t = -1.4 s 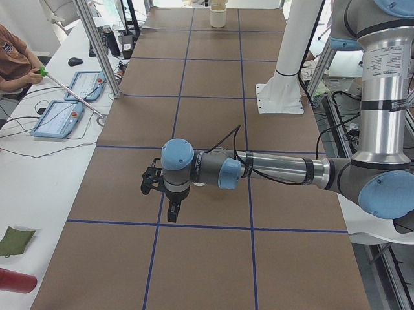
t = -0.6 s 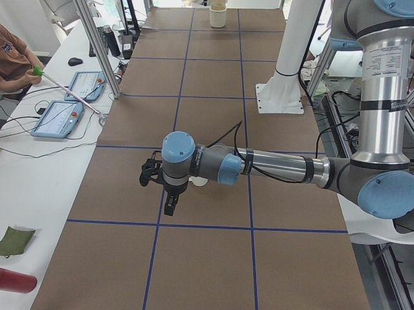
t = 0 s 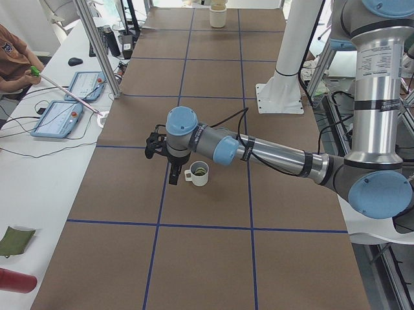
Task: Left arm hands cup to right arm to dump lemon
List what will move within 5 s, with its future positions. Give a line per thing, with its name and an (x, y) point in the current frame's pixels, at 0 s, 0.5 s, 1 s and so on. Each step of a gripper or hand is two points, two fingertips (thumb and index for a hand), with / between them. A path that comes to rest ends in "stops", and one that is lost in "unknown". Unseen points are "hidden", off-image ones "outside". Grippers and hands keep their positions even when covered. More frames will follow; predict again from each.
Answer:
white mug: (198, 174) (198, 174) (198, 174) (198, 174) (198, 174) (194, 167) (179, 140) (168, 120) (166, 107) (167, 98) hidden
robot's left gripper: (175, 181)/(180, 160) (191, 176)/(192, 157) (197, 182)/(197, 164) (196, 184)/(197, 168) (198, 184)/(199, 172) (196, 177)/(196, 176) (180, 148)/(180, 147) (168, 118)/(168, 117) (168, 109)/(168, 108) (176, 94)/(176, 93) (184, 83)/(184, 82)
robot's right gripper: (204, 4)/outside (204, 7)/(203, 3) (204, 7)/(203, 3) (203, 6)/(202, 2) (203, 6)/(202, 2) (202, 4)/(201, 0) (196, 3)/outside (189, 13)/(184, 8) (184, 35)/(178, 29) (192, 55)/(185, 49) (200, 62)/(190, 55)

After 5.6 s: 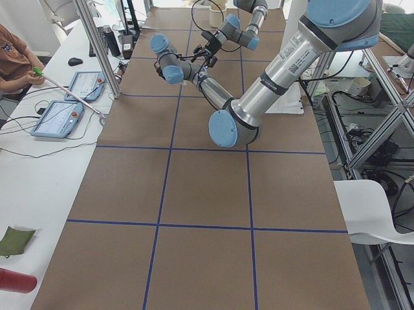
white mug: hidden hidden hidden hidden hidden hidden hidden (196, 48) (198, 35) (200, 22) (203, 11)
hand on the left: (38, 72)/(45, 79) (38, 72)/(45, 79) (38, 72)/(45, 79) (38, 72)/(45, 79) (38, 72)/(45, 79) (38, 72)/(45, 79) (31, 65)/(36, 69) (30, 60)/(35, 62) (46, 59)/(52, 61) (62, 59)/(69, 60) (75, 58)/(82, 59)
robot's left gripper: (189, 76)/(188, 76) (193, 74)/(193, 74) (197, 72)/(197, 72) (200, 71)/(199, 71) (200, 70)/(200, 70) (202, 71)/(200, 68) (203, 73)/(195, 63) (191, 72)/(182, 60) (179, 75)/(171, 62) (172, 81)/(164, 67) (168, 85)/(162, 70)
robot's right gripper: (202, 70)/(192, 61) (202, 71)/(192, 62) (201, 71)/(192, 63) (201, 72)/(192, 63) (201, 73)/(192, 64) (200, 73)/(191, 64) (200, 73)/(191, 65) (192, 66)/(185, 57) (185, 49)/(180, 40) (191, 29)/(188, 20) (205, 20)/(202, 14)

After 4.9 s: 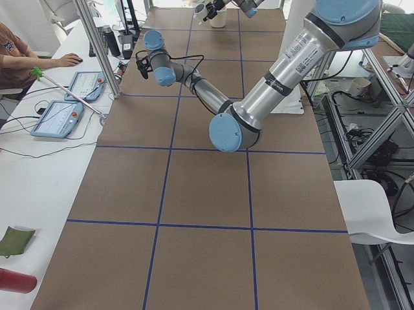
white mug: (201, 12) (209, 8) (212, 6) (215, 4) (217, 2) stops
robot's left gripper: (169, 84)/(162, 70) (168, 85)/(162, 70) (168, 85)/(161, 70) (167, 85)/(161, 70) (167, 83)/(161, 68) (166, 81)/(163, 65) (162, 87)/(163, 71) stops
robot's right gripper: (202, 21)/(200, 15) (214, 11)/(212, 9) (223, 4)/(221, 5) (223, 0)/(223, 5) outside/(223, 5) outside/(224, 5) outside/(225, 5) outside/(224, 4) outside/(224, 4) outside/(225, 2) outside/(226, 1)

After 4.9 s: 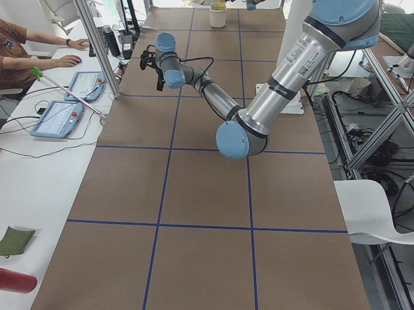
robot's left gripper: (160, 89)/(164, 75) (161, 91)/(165, 77) (161, 91)/(165, 77) (161, 91)/(165, 77) (161, 92)/(166, 78) (161, 93)/(166, 79) (162, 97)/(166, 83) (163, 103)/(167, 89) (164, 105)/(168, 91) (166, 104)/(170, 90) (169, 94)/(170, 79)
robot's right gripper: outside/(226, 1) outside outside outside outside outside outside outside outside (166, 20)/(165, 12) (171, 45)/(170, 34)

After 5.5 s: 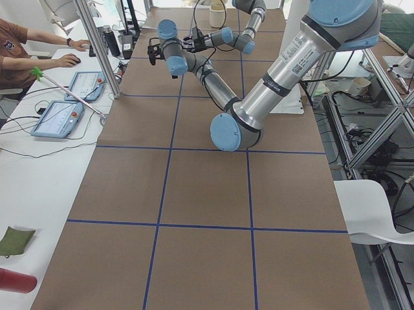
white mug: (185, 45) hidden hidden hidden hidden hidden hidden hidden (169, 56) (157, 67) (150, 84)
hand on the right: (85, 50)/(92, 45) (85, 51)/(92, 45) (85, 51)/(91, 46) (83, 51)/(89, 47) (81, 51)/(86, 49) (80, 51)/(85, 49) (80, 51)/(85, 49) (80, 51)/(85, 49) (80, 51)/(85, 49) (80, 51)/(85, 49) (83, 47)/(90, 44)
robot's left gripper: (175, 77)/(173, 62) (179, 64)/(176, 49) (180, 64)/(176, 49) (184, 65)/(181, 53) (187, 66)/(185, 56) (188, 64)/(186, 59) (187, 63)/(186, 61) (185, 63)/(185, 62) (172, 61)/(172, 60) (156, 73)/(156, 72) (145, 87)/(145, 86)
robot's right gripper: (178, 57)/(177, 45) (181, 62)/(181, 50) (184, 63)/(183, 51) (184, 63)/(183, 51) (184, 63)/(183, 51) (184, 63)/(183, 51) (184, 63)/(183, 51) (185, 64)/(184, 50) (185, 64)/(184, 50) (183, 59)/(182, 46) (176, 50)/(174, 40)

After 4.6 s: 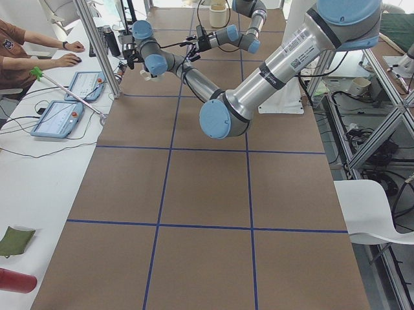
white mug: (152, 71) (149, 87) (146, 104) (159, 135) (183, 168) (190, 174) (197, 180) stops
hand on the right: (80, 51)/(85, 49) (84, 46)/(91, 42) (89, 40)/(98, 36) (89, 40)/(97, 35) (86, 43)/(91, 39) stops
robot's left gripper: (154, 78)/(154, 77) (143, 90)/(143, 89) (142, 111)/(143, 111) (161, 147)/(161, 146) (184, 173)/(184, 172) (193, 179)/(193, 177) (195, 184)/(195, 183) (192, 185)/(195, 173) (170, 183)/(180, 167) (141, 189)/(152, 171) (135, 211)/(151, 192)
robot's right gripper: (182, 57)/(180, 45) (175, 47)/(172, 38) (174, 30)/(172, 25) (184, 19)/(184, 16) (196, 16)/(196, 12) (201, 12)/(199, 7) (202, 11)/(200, 6) (201, 11)/(200, 6) (199, 12)/(198, 7) (201, 10)/(201, 6) (209, 8)/(208, 4)

